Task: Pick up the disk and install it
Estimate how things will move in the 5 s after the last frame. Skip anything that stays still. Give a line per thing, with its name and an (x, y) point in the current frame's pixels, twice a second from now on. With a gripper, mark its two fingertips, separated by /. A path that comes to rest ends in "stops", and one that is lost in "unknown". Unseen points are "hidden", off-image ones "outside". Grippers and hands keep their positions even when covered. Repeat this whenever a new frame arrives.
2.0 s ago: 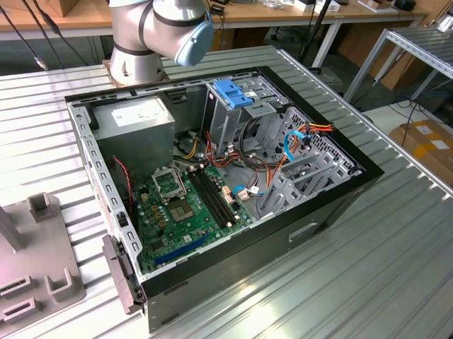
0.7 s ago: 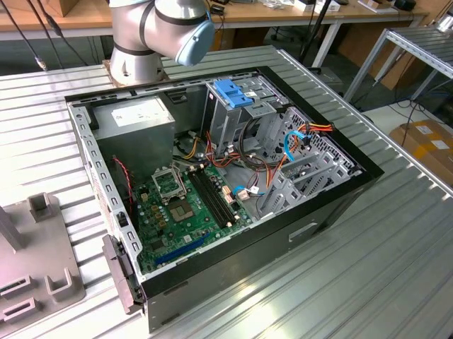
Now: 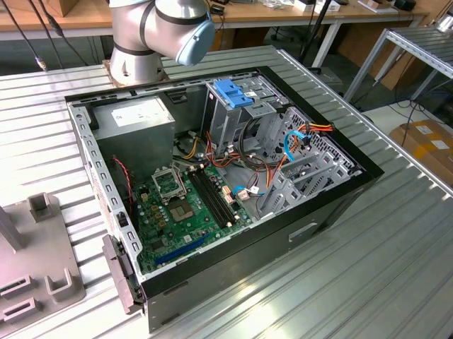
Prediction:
hard disk in blue caddy: hidden hidden hidden hidden hidden (3, 113) (6, 93) (11, 80) (22, 71) (42, 68) (62, 65)
gripper: outside outside outside outside outside outside outside outside outside outside (17, 32)/(22, 46)

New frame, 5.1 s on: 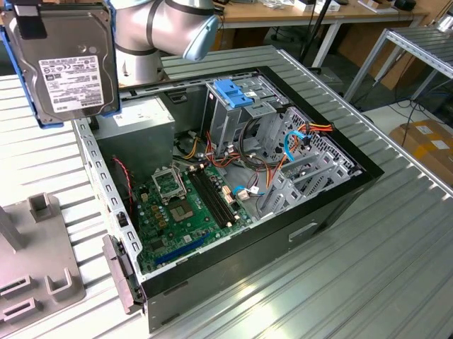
hard disk in blue caddy: (66, 64) (85, 62) (105, 60) (124, 58) (144, 56) (164, 54) (183, 52) (194, 51) (201, 50) (208, 49) (218, 48)
gripper: (23, 32)/(28, 45) (50, 30)/(55, 42) (66, 28)/(73, 41) (91, 27)/(98, 38) (126, 24)/(134, 35) (158, 22)/(167, 32) (173, 21)/(182, 31) (174, 21)/(183, 31) (183, 20)/(192, 30) (189, 20)/(198, 29) (199, 19)/(208, 28)

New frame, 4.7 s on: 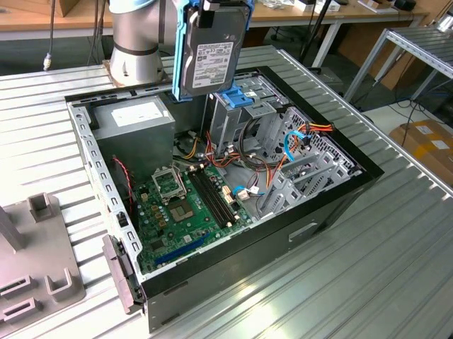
hard disk in blue caddy: (211, 49) (223, 47) (236, 46) (248, 48) (259, 53) (268, 57) (273, 61) (276, 60) (277, 57) (280, 57) (284, 57)
gripper: (192, 19)/(201, 29) (207, 18)/(216, 28) (223, 17)/(233, 26) (235, 16)/(245, 25) (248, 20)/(258, 29) (256, 26)/(267, 35) (262, 31)/(273, 40) (265, 34)/(276, 43) (267, 27)/(278, 37) (268, 26)/(279, 35) (272, 25)/(283, 35)

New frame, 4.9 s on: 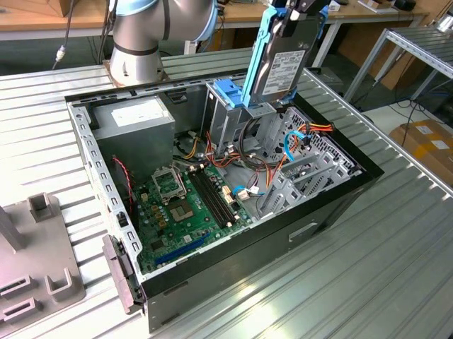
hard disk in blue caddy: (283, 57) (287, 57) (291, 58) (295, 60) (298, 60) (300, 56) (299, 54) (299, 55) (299, 55) (301, 56) (302, 58)
gripper: (271, 25)/(282, 35) (278, 25)/(289, 34) (281, 25)/(292, 35) (286, 29)/(298, 39) (289, 30)/(301, 39) (292, 25)/(304, 35) (291, 22)/(303, 32) (291, 22)/(303, 32) (292, 23)/(303, 32) (294, 25)/(306, 35) (296, 26)/(308, 36)

